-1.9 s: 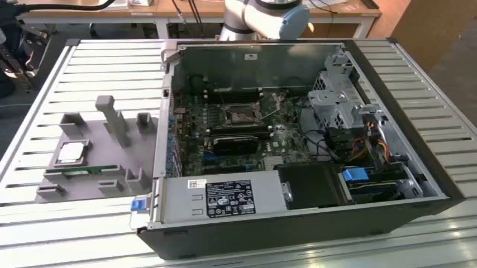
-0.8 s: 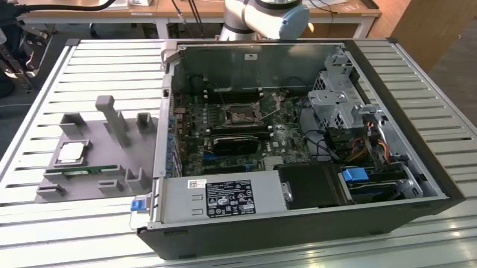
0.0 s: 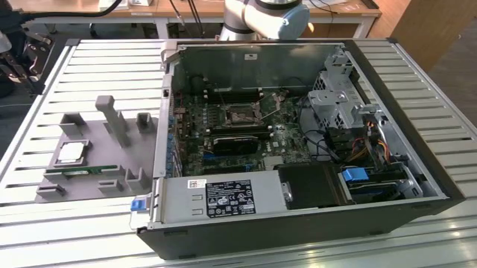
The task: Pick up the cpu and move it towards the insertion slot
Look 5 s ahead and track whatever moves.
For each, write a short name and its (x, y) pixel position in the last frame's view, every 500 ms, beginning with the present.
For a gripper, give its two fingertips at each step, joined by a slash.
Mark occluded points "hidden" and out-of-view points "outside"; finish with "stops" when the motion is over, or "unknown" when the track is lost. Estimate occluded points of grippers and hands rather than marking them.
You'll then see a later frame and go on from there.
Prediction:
gripper: (43, 94)/(43, 94) (46, 98)/(46, 98) (49, 102)/(49, 102) (51, 105)/(51, 105) (54, 109)/(53, 109) (56, 112)/(55, 112) (57, 115)/(57, 115) (58, 118)/(58, 118) (58, 121)/(58, 121) (58, 124)/(58, 124) (58, 127)/(58, 127)

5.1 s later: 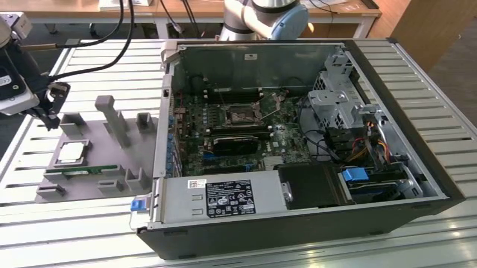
gripper: (58, 127)/(58, 127) (58, 129)/(58, 129) (58, 132)/(58, 132) (58, 134)/(58, 134) (60, 136)/(60, 136) (62, 139)/(62, 139) (64, 141)/(64, 141) (66, 143)/(66, 143) (68, 144)/(68, 144) (70, 146)/(70, 146) (71, 149)/(71, 149)

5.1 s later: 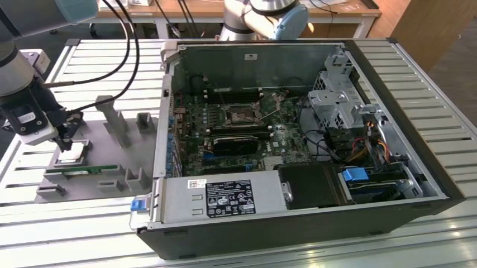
gripper: (71, 149)/(71, 149) (73, 152)/(73, 152) (75, 153)/(75, 153) (75, 154)/(75, 154) (75, 154)/(75, 154) (78, 154)/(72, 155) (83, 153)/(66, 155) (87, 152)/(61, 154) stops

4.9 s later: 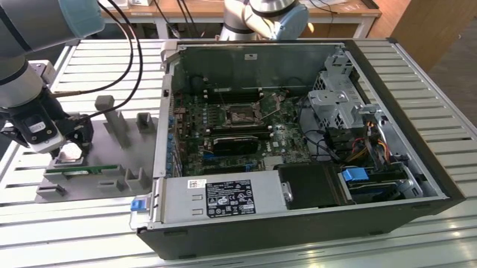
silver square CPU: (71, 152) (71, 152) (71, 152) (71, 152) (70, 152) (69, 152) (69, 152) (68, 151) (66, 150) (63, 146) (60, 143)
gripper: (89, 153)/(61, 156) (88, 153)/(61, 156) (88, 153)/(60, 156) (87, 154)/(60, 157) (87, 154)/(60, 157) (87, 154)/(61, 157) (85, 155)/(64, 157) (85, 154)/(63, 157) (83, 152)/(61, 154) (81, 150)/(59, 152) (79, 147)/(56, 149)

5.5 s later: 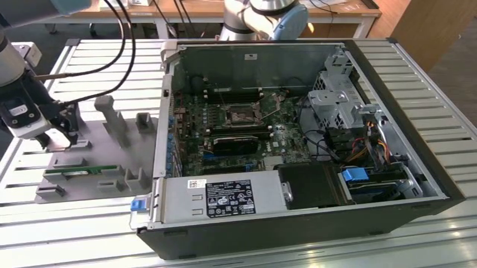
silver square CPU: (57, 140) (54, 136) (51, 133) (48, 129) (45, 125) (41, 120) (37, 116) (33, 112) (29, 108) (25, 103) (20, 98)
gripper: (76, 143)/(53, 146) (74, 140)/(50, 142) (71, 136)/(46, 139) (68, 132)/(43, 135) (65, 128)/(39, 130) (61, 124)/(35, 126) (58, 120)/(31, 122) (55, 115)/(27, 118) (51, 111)/(23, 113) (48, 106)/(19, 109) (44, 102)/(15, 104)

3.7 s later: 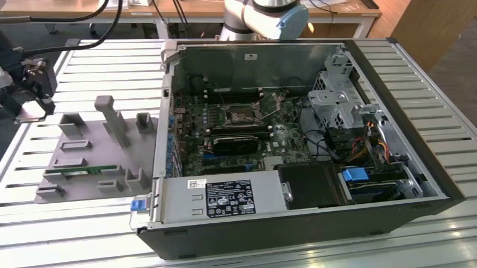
silver square CPU: (31, 111) (27, 106) (23, 101) (19, 96) (14, 91) (9, 86) (5, 80) (2, 75) (0, 71) (1, 71) (4, 71)
gripper: (53, 114)/(26, 116) (50, 109)/(22, 111) (46, 104)/(17, 107) (43, 100)/(13, 102) (39, 95)/(9, 97) (34, 89)/(3, 91) (30, 83)/outside (25, 77)/outside (23, 74)/outside (24, 74)/outside (28, 74)/outside

